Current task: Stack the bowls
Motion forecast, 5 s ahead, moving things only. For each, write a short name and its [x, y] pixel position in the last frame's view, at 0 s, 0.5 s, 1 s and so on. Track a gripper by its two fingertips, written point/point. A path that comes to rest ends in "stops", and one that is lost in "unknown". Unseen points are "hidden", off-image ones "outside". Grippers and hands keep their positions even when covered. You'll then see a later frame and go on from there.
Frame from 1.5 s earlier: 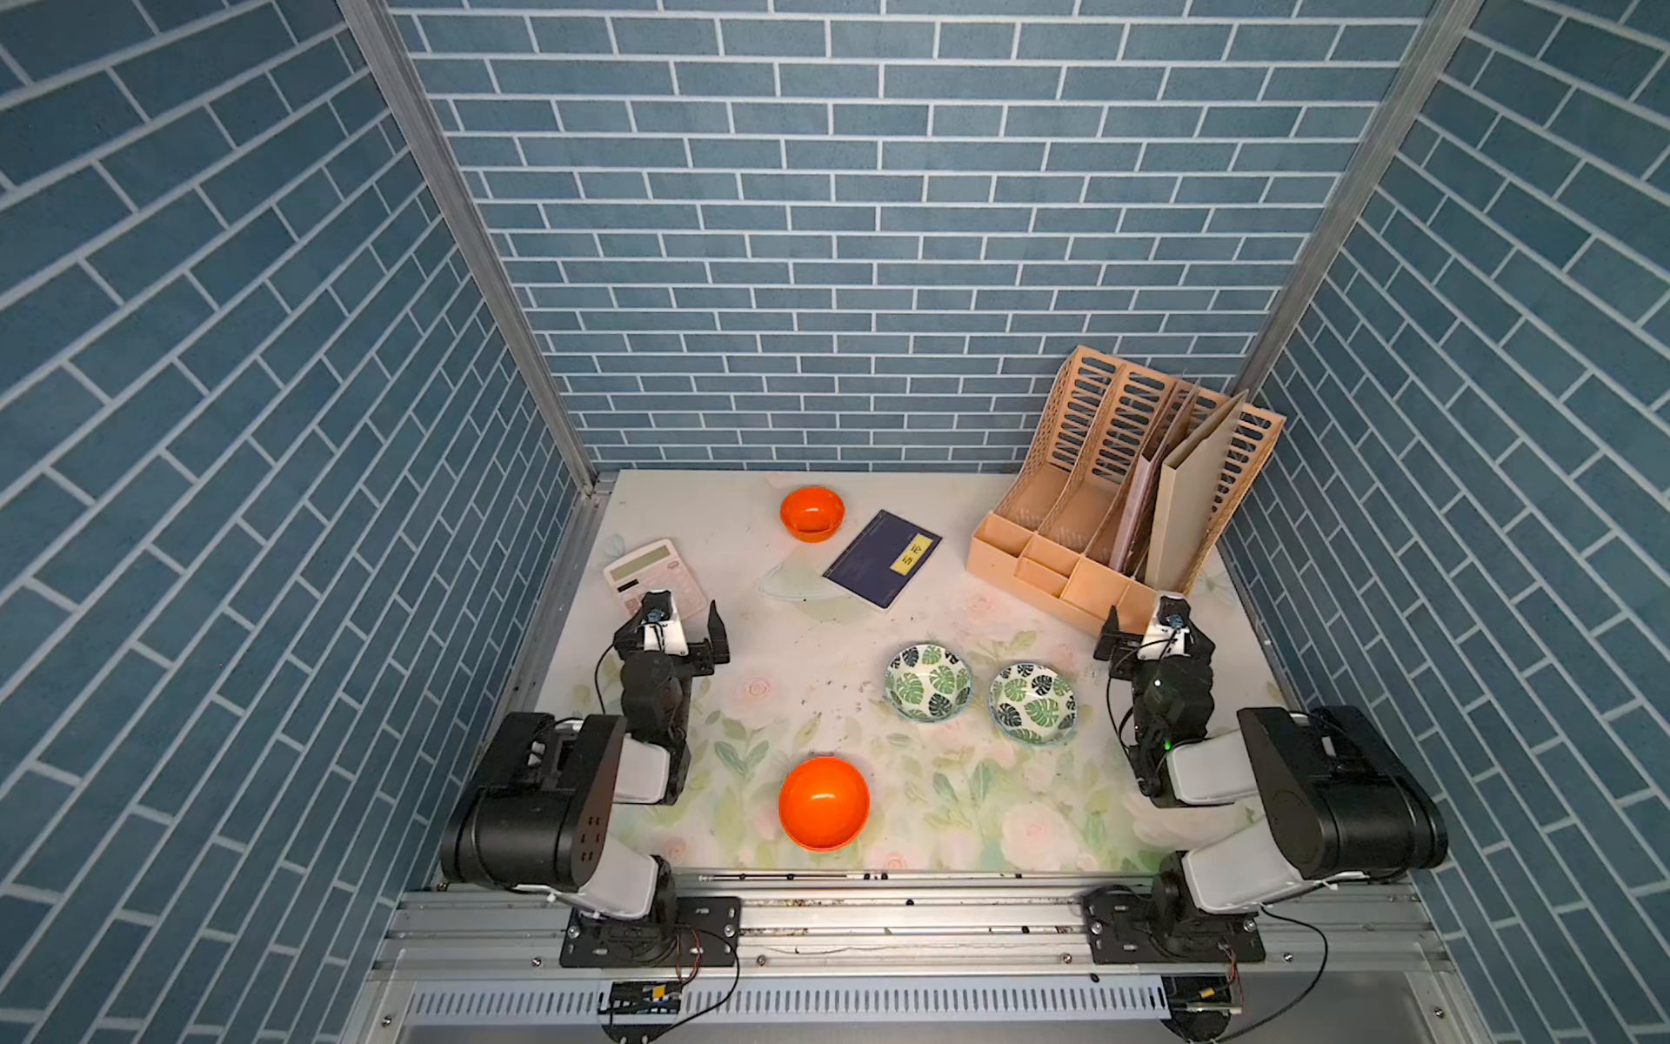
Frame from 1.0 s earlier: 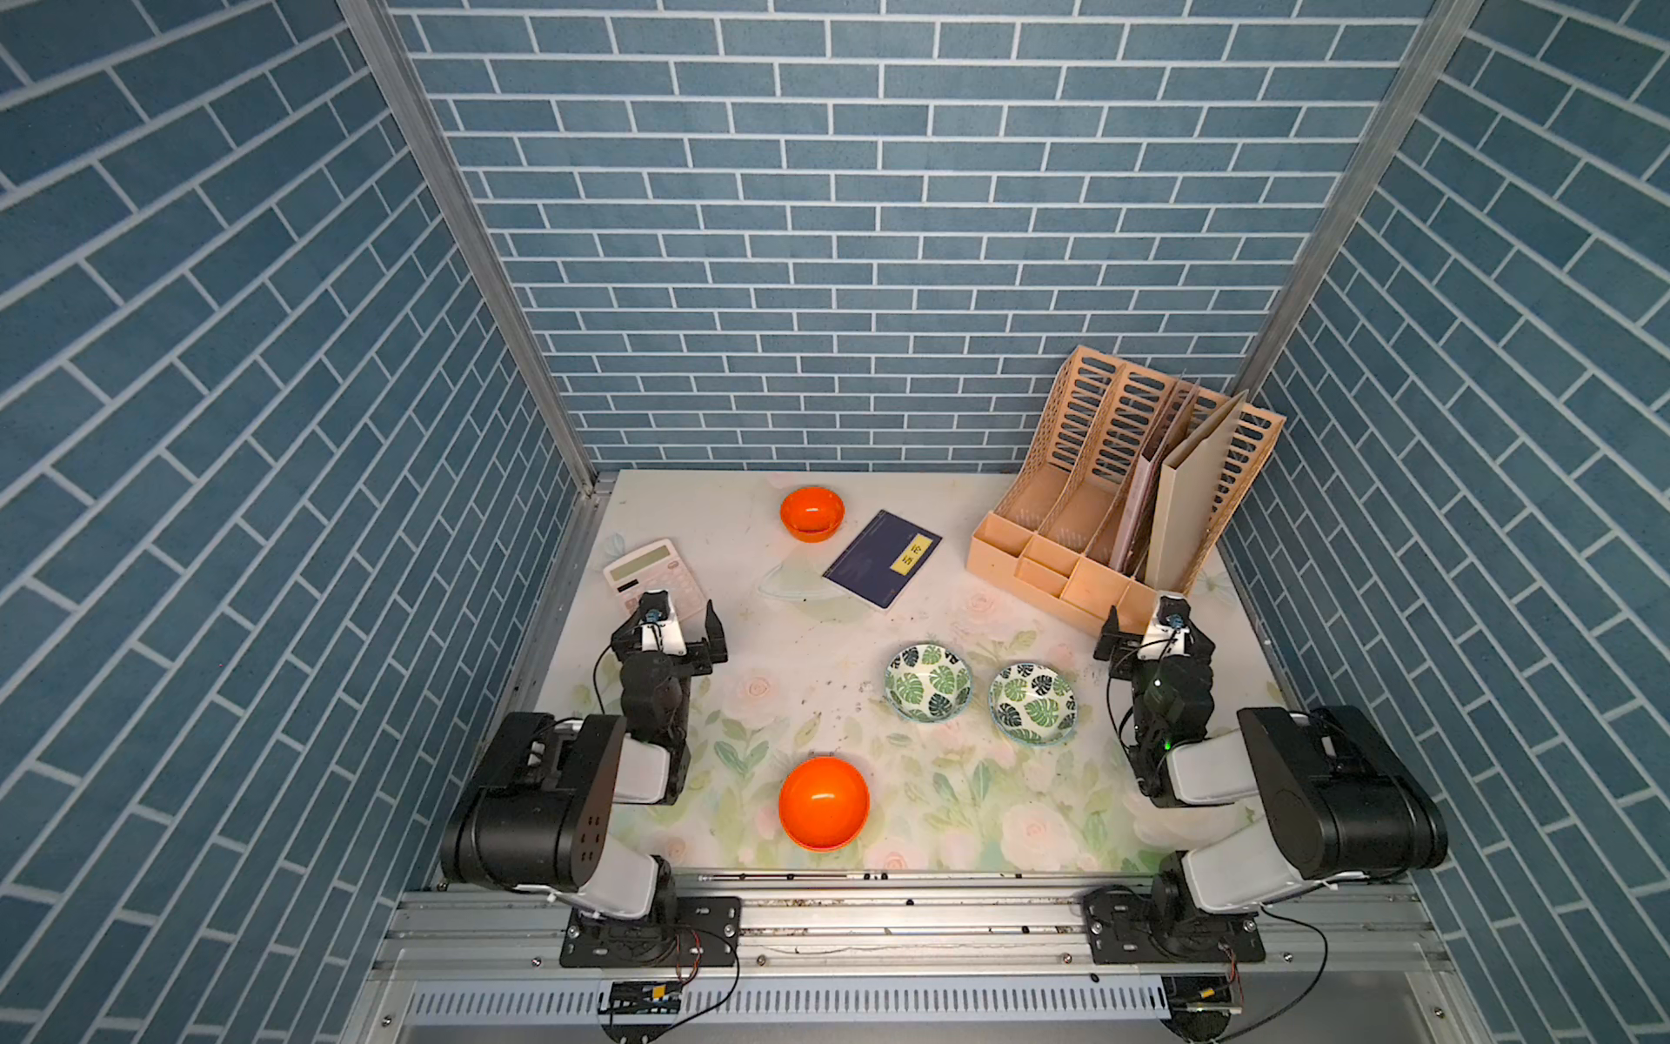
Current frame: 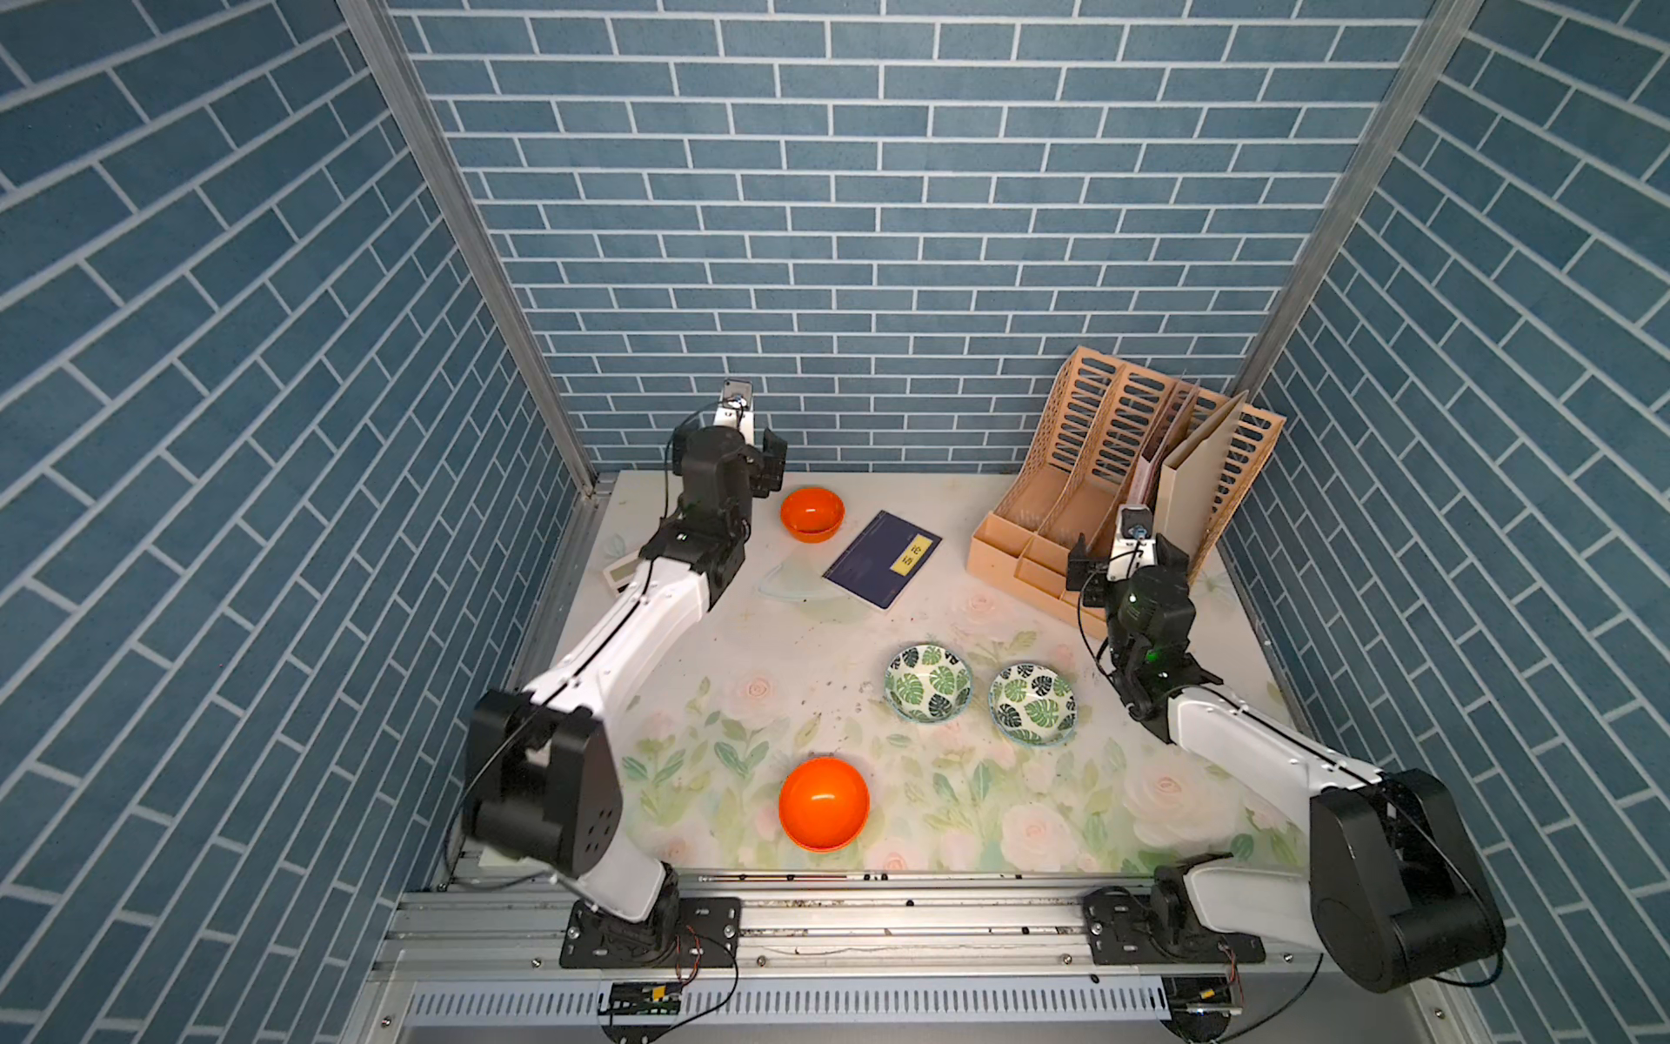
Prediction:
small orange bowl: [811, 512] [812, 512] [813, 513] [815, 515] [821, 516] [814, 542] [817, 593] [823, 649] [823, 662] stops
left gripper: [694, 418]/[770, 428] [734, 457]/[778, 464] [774, 496]/[787, 501] [807, 527]/[794, 530] [809, 527]/[798, 530] [796, 548]/[786, 551] [796, 597]/[786, 600] [800, 652]/[790, 655] [800, 664]/[789, 667] stops
right gripper: [1083, 535]/[1158, 535] [1070, 543]/[1145, 543] [1057, 550]/[1131, 550] [1046, 557]/[1118, 557] [1042, 563]/[1113, 560] [1035, 568]/[1105, 565] [1031, 576]/[1101, 572] stops

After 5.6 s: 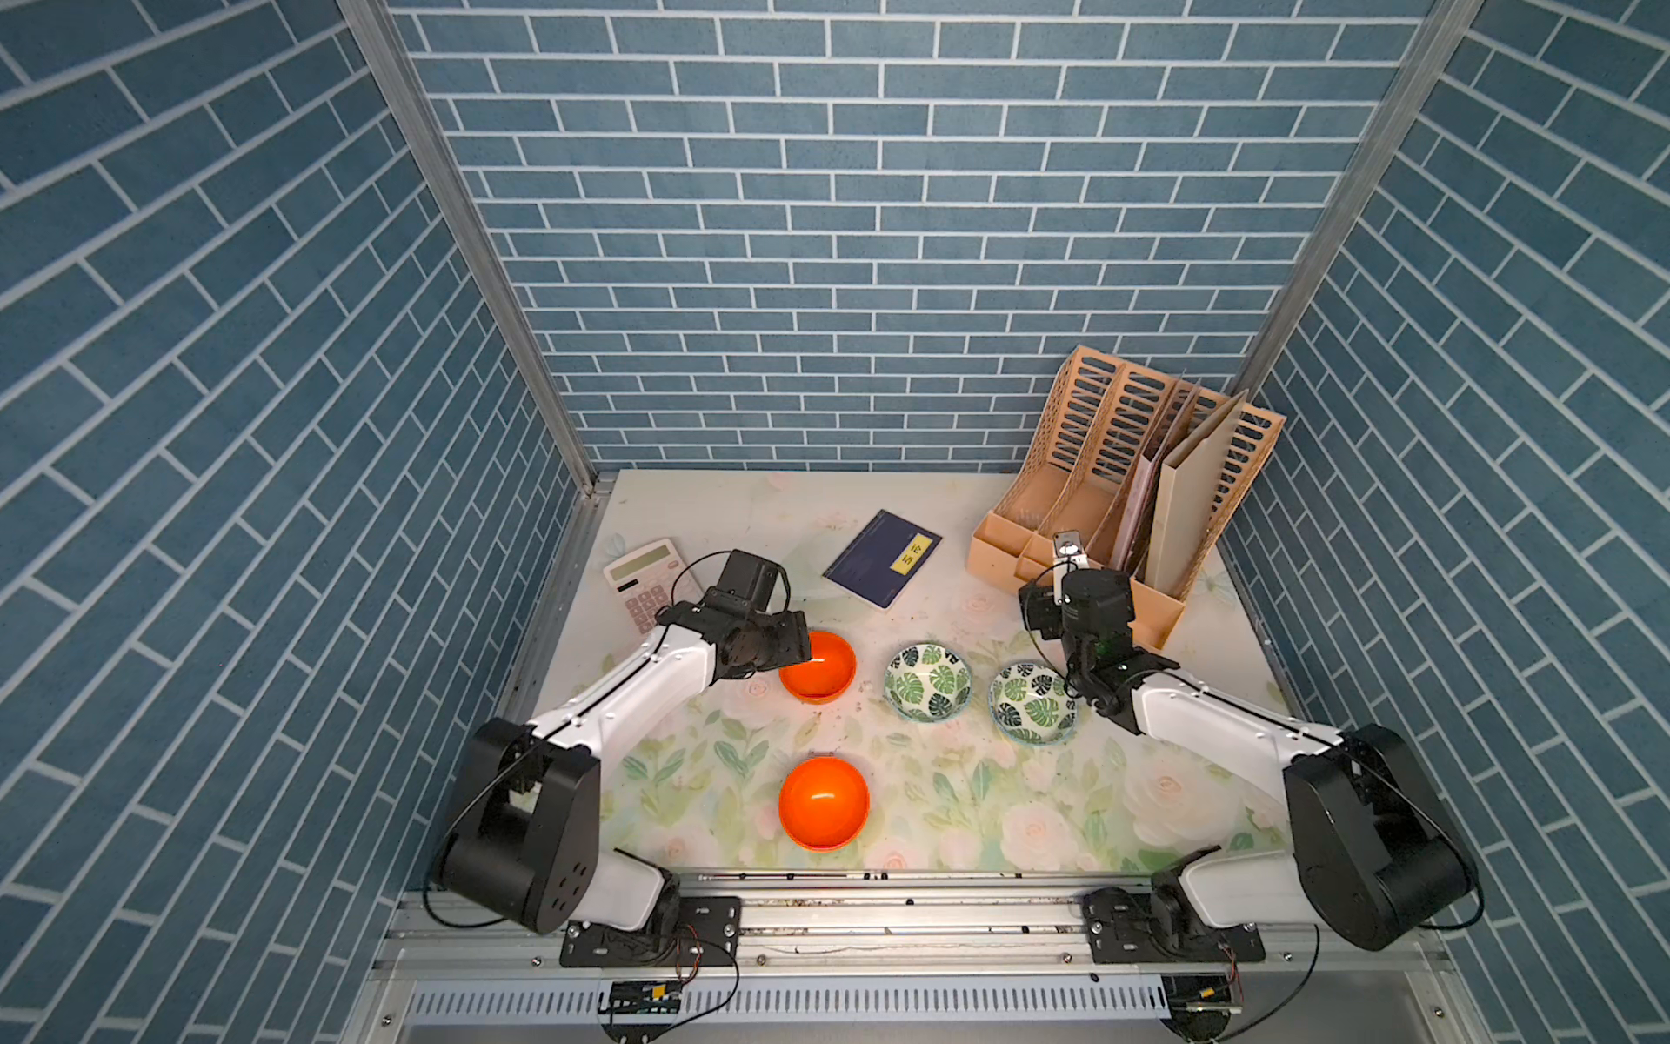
orange bowl: [822, 801] [822, 801] [822, 801] [831, 780] [846, 744] [852, 703] [824, 655] [819, 655] stops
left gripper: [806, 650]/[780, 650] [806, 752]/[778, 760] [803, 778]/[783, 778] [810, 769]/[795, 767] [824, 738]/[810, 737] [828, 701]/[815, 702] [797, 655]/[784, 658] [793, 655]/[780, 657] stops
right gripper: [1028, 585]/[1096, 577] [1026, 574]/[1096, 566] [1026, 576]/[1096, 568] [1025, 579]/[1095, 570] [1024, 582]/[1094, 572] [1019, 586]/[1089, 575] [1004, 590]/[1071, 580] stops

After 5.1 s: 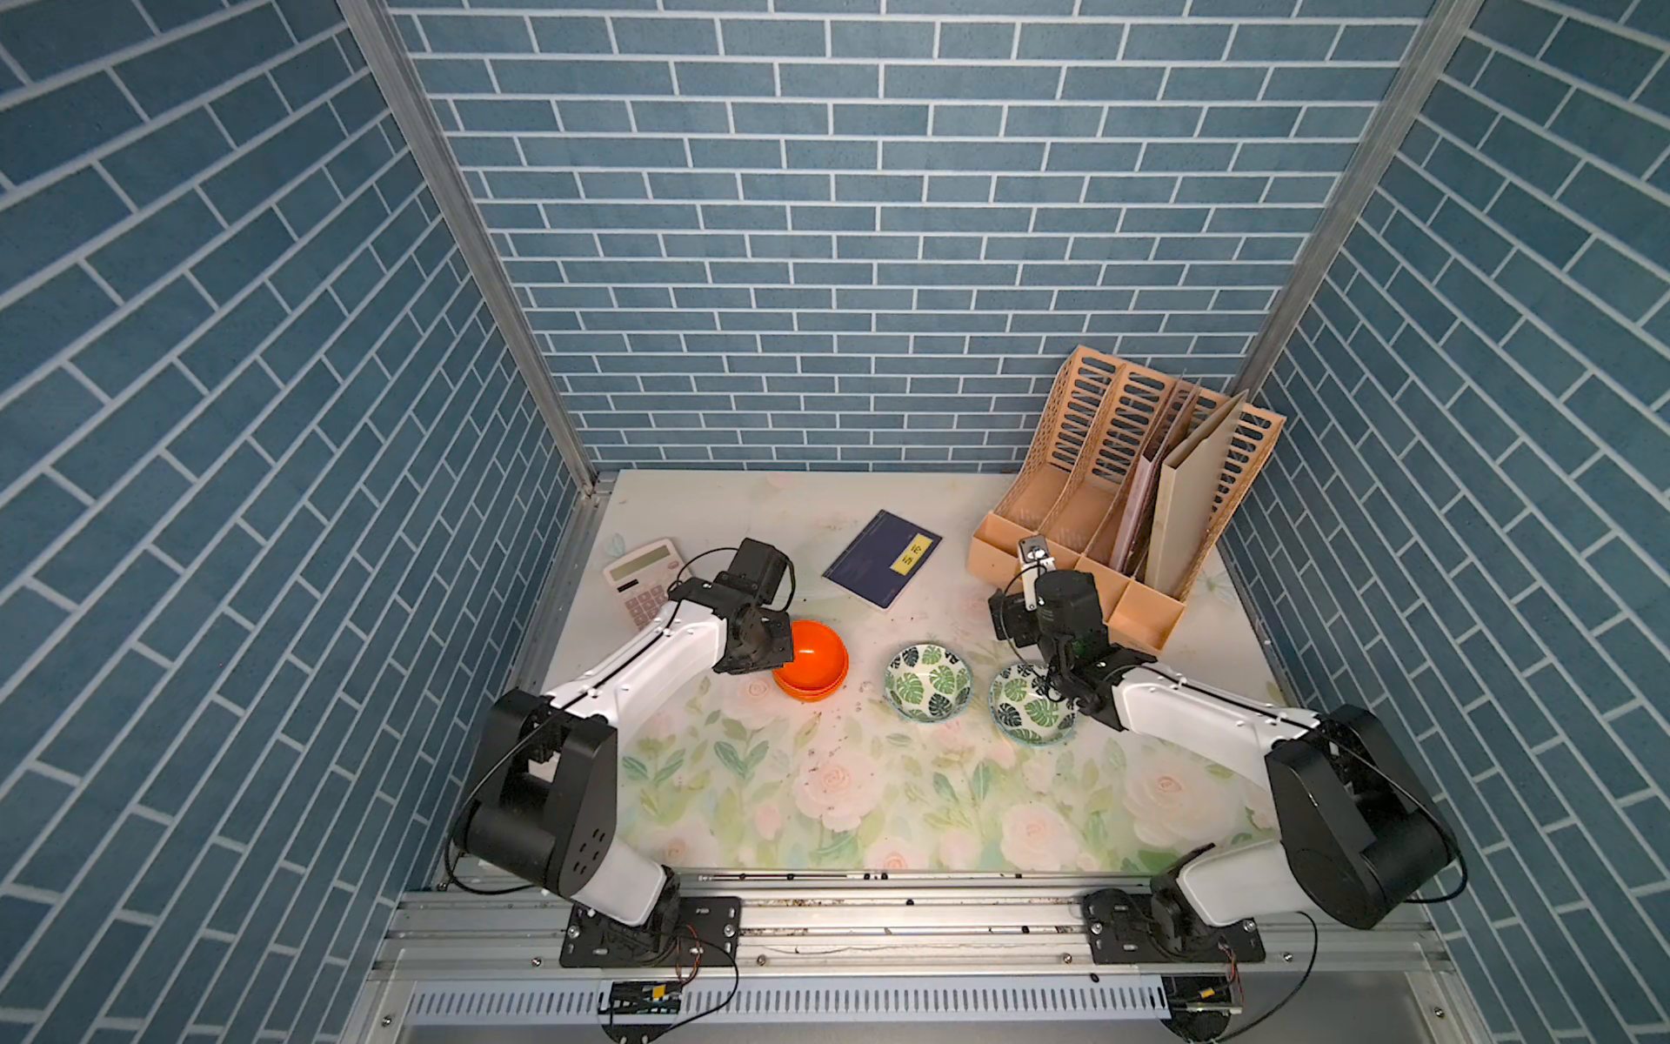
left gripper: [783, 650]/[770, 652] [783, 650]/[770, 653] [785, 652]/[770, 655] [797, 633]/[771, 636] [845, 643]/[813, 645] [927, 686]/[895, 687] [928, 692]/[899, 696] [923, 714]/[904, 721] [922, 707]/[909, 713] [920, 697]/[909, 702] [919, 684]/[907, 689]
right gripper: [994, 595]/[1062, 585] [992, 598]/[1059, 585] [992, 600]/[1059, 587] [995, 599]/[1063, 584] [1019, 621]/[1071, 609] [1059, 674]/[1078, 669] [1039, 693]/[1060, 691] [1040, 678]/[1061, 675] stops

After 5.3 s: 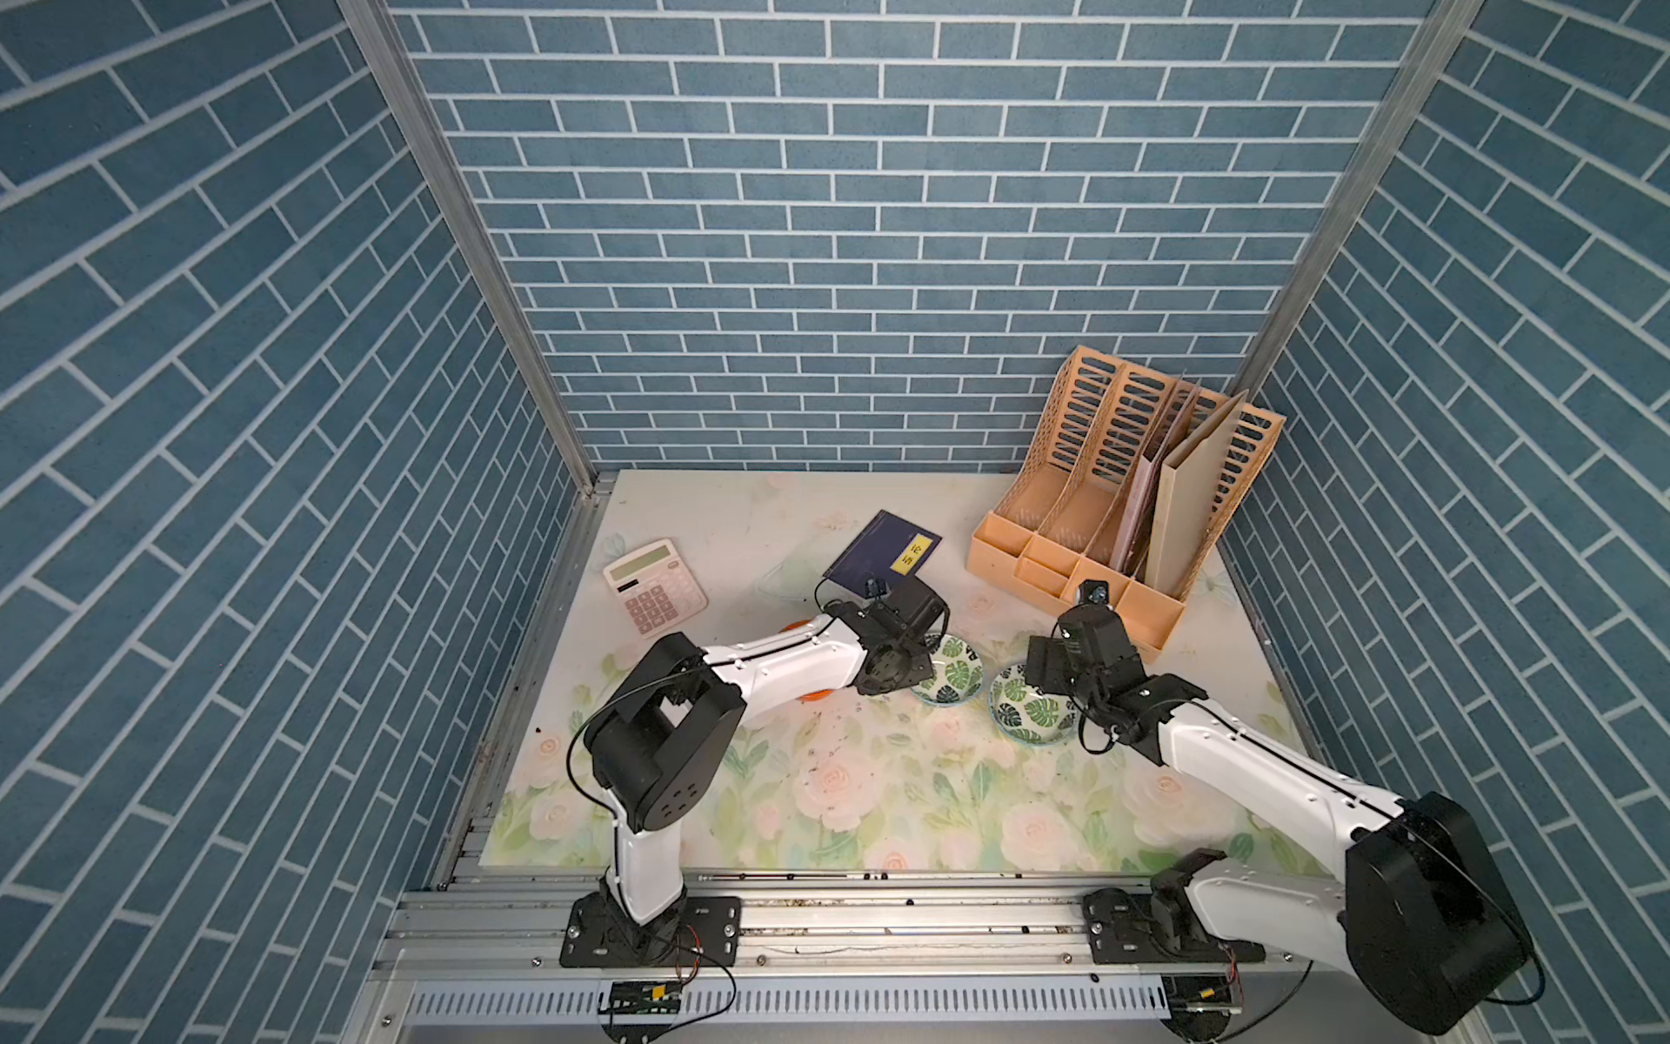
left gripper: [918, 676]/[905, 681] [908, 674]/[895, 679] [905, 673]/[892, 679] [903, 673]/[890, 679] [900, 677]/[885, 682] [899, 667]/[880, 673] [897, 632]/[875, 639] [843, 592]/[817, 608] [801, 591]/[771, 609] [780, 600]/[749, 619] [780, 608]/[749, 626]
right gripper: [1028, 671]/[1049, 668] [1026, 669]/[1047, 666] [1023, 668]/[1044, 666] [1023, 668]/[1044, 666] [1023, 668]/[1044, 666] [1030, 671]/[1051, 669] [1048, 677]/[1069, 677] [1059, 697]/[1080, 699] [1054, 700]/[1074, 705] [1059, 715]/[1072, 720] [1049, 697]/[1059, 702]

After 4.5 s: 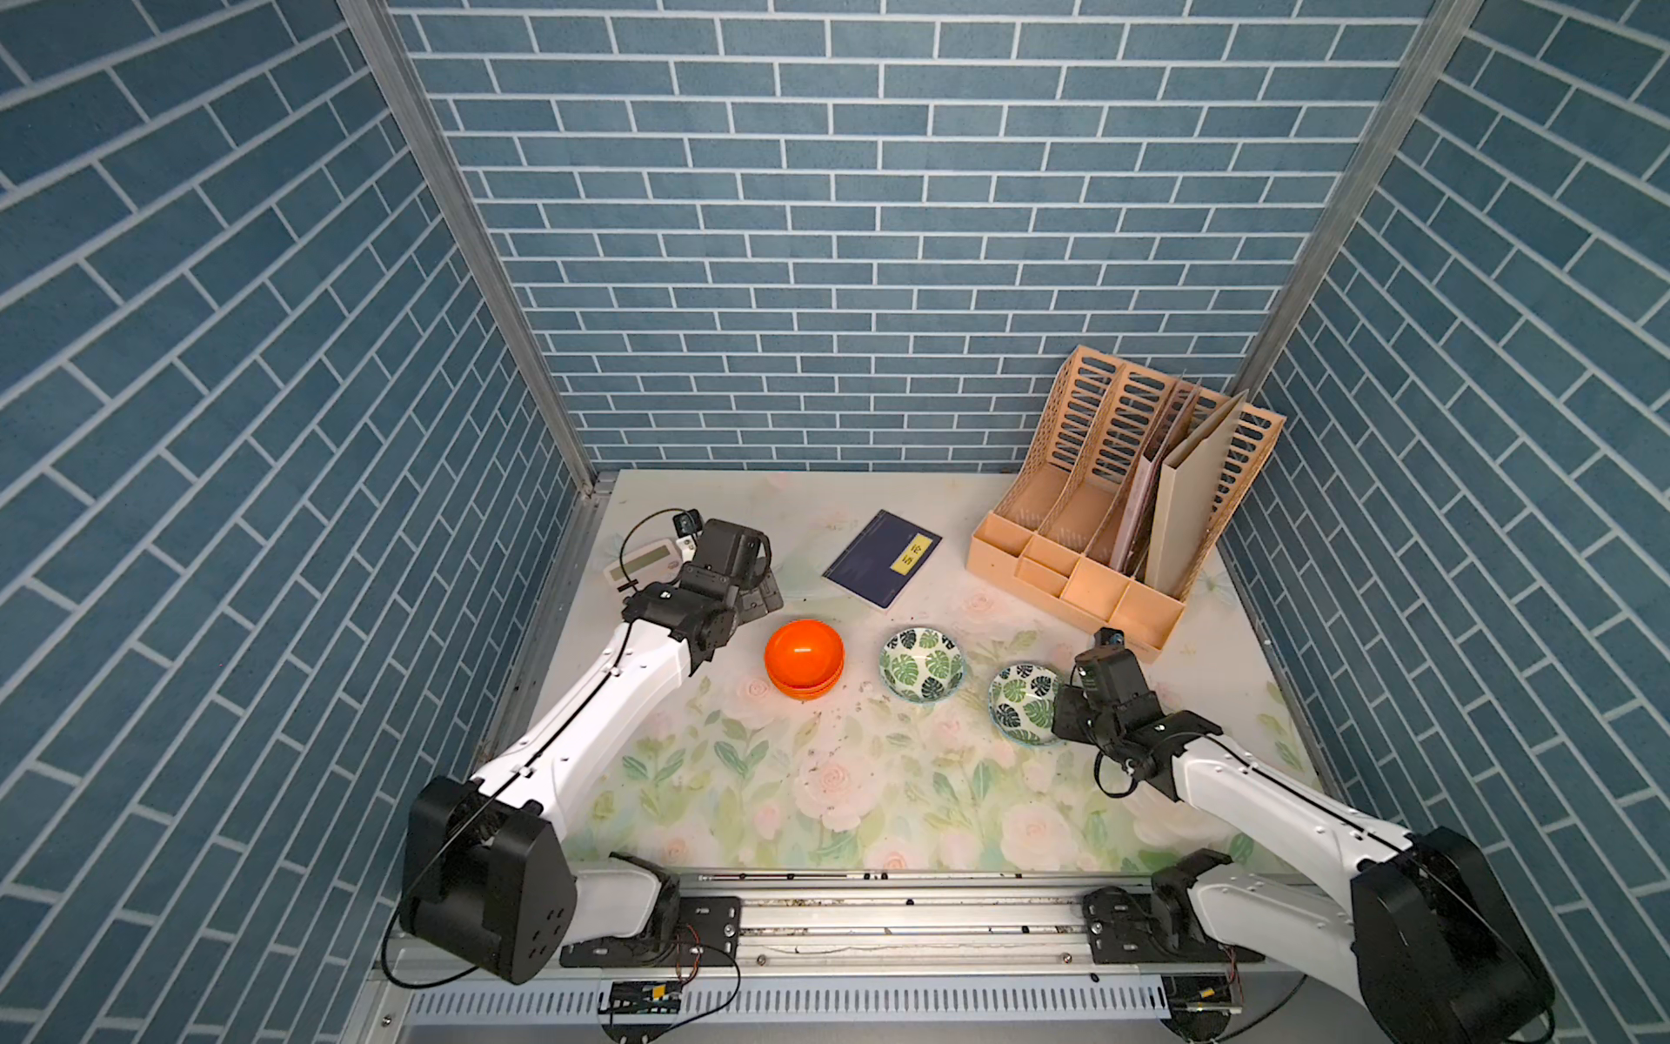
leaf-patterned bowl: [1033, 699] [1023, 679] [1031, 671] [1014, 643] [952, 639] [926, 649] stops
right gripper: [1059, 715]/[1072, 720] [1049, 697]/[1059, 702] [1057, 684]/[1067, 689] [1046, 657]/[1056, 661] [986, 643]/[997, 645] [962, 644]/[973, 647] [952, 644]/[963, 647] [952, 650]/[963, 653] stops

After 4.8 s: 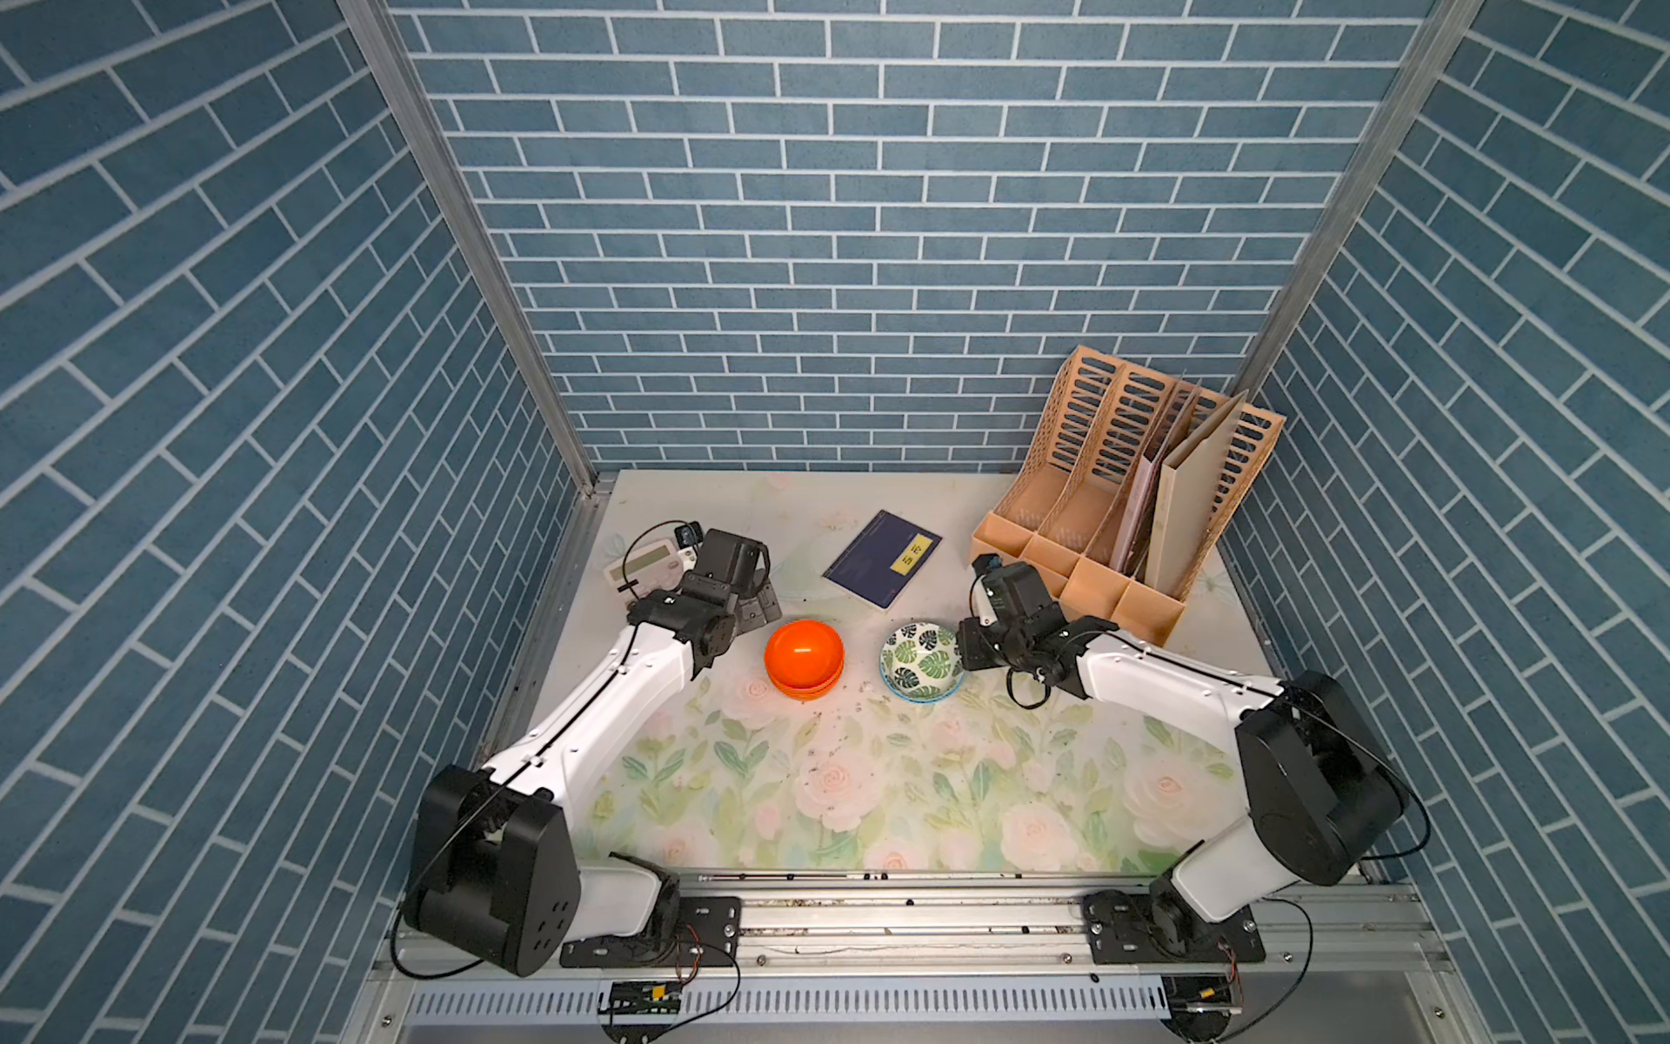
left gripper: [780, 611]/[749, 629] [780, 611]/[749, 629] [780, 611]/[749, 629] [780, 611]/[749, 629] [780, 611]/[749, 629] [780, 611]/[749, 629] [780, 611]/[749, 629] [780, 611]/[749, 629] [799, 618]/[767, 630] [830, 629]/[796, 632] [896, 677]/[866, 680]
right gripper: [958, 642]/[971, 658] [958, 645]/[968, 660] [958, 645]/[968, 660] [958, 645]/[968, 660] [957, 644]/[968, 659] [951, 638]/[964, 655] [944, 633]/[958, 651] [937, 628]/[952, 648] [930, 625]/[946, 646] [924, 624]/[939, 645] [982, 623]/[995, 646]

